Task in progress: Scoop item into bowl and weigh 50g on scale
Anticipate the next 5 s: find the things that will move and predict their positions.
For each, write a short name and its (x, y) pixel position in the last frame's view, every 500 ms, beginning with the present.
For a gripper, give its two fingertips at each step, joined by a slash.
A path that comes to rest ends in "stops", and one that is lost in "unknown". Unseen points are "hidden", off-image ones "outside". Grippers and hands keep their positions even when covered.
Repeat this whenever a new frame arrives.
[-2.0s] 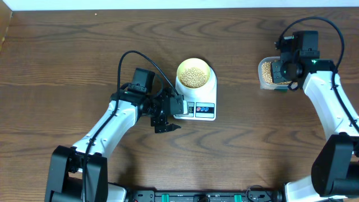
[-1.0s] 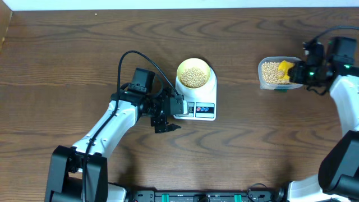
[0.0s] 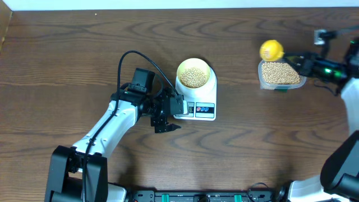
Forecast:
yellow measuring scoop: (282, 54) (235, 52) (215, 53) (209, 56) (202, 59) (201, 58) (211, 51) (227, 45) (236, 40) hidden hidden
robot's right gripper: (280, 55)/(280, 55) (231, 51)/(231, 51) (215, 55)/(215, 55) (210, 57)/(210, 57) (203, 64)/(203, 64) (203, 63)/(203, 63) (221, 49)/(221, 49) (233, 46)/(233, 46) (241, 45)/(241, 45) (255, 40)/(255, 40) (291, 38)/(291, 38)

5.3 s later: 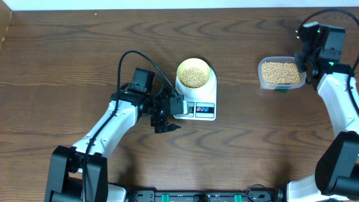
yellow measuring scoop: hidden hidden hidden (283, 67) (288, 63) (295, 60) (301, 57) (302, 58) (292, 70) (289, 68) (306, 61)
robot's right gripper: (311, 54)/(311, 54) (319, 61)/(319, 61) (294, 63)/(294, 63) (279, 71)/(279, 71) (287, 63)/(287, 63) (293, 63)/(293, 63) (301, 60)/(301, 60) (306, 57)/(306, 57) (290, 71)/(290, 71) (285, 73)/(285, 73) (309, 65)/(309, 65)

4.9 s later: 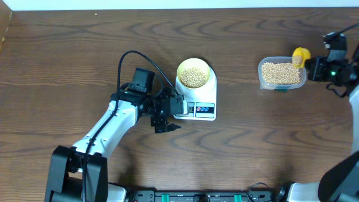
yellow measuring scoop: (307, 61) (303, 60) (280, 53) (237, 53) (222, 54) (215, 55) (209, 57) (209, 56) (209, 56) (213, 53) (247, 55)
robot's right gripper: (307, 63)/(307, 63) (304, 64)/(304, 64) (280, 54)/(280, 54) (235, 54)/(235, 54) (215, 57)/(215, 57) (210, 59)/(210, 59) (210, 58)/(210, 58) (210, 58)/(210, 58) (210, 58)/(210, 58) (211, 53)/(211, 53) (254, 49)/(254, 49)

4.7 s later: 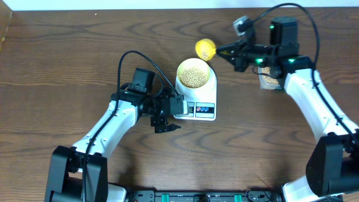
yellow measuring scoop: (216, 51) (268, 58) (291, 72) (298, 77) (300, 78) stops
robot's right gripper: (219, 50)/(219, 50) (273, 59)/(273, 59) (292, 74)/(292, 74) (295, 75)/(298, 76) (291, 66)/(315, 76) (307, 46)/(333, 54) (303, 46)/(330, 54) stops

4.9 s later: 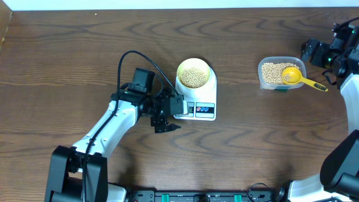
robot's right gripper: (303, 46)/(330, 54) (303, 46)/(330, 54) (303, 46)/(330, 54) (303, 46)/(330, 54) (303, 46)/(330, 54) (303, 46)/(330, 54) (304, 45)/(330, 53) (310, 23)/(340, 28) (288, 31)/(321, 30) (270, 97)/(300, 95) (266, 115)/(296, 113)

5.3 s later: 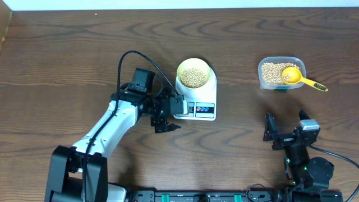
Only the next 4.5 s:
robot's right gripper: (268, 114)/(299, 111) (270, 112)/(301, 109) (268, 114)/(299, 111) (277, 112)/(309, 113) (279, 112)/(312, 114) stops

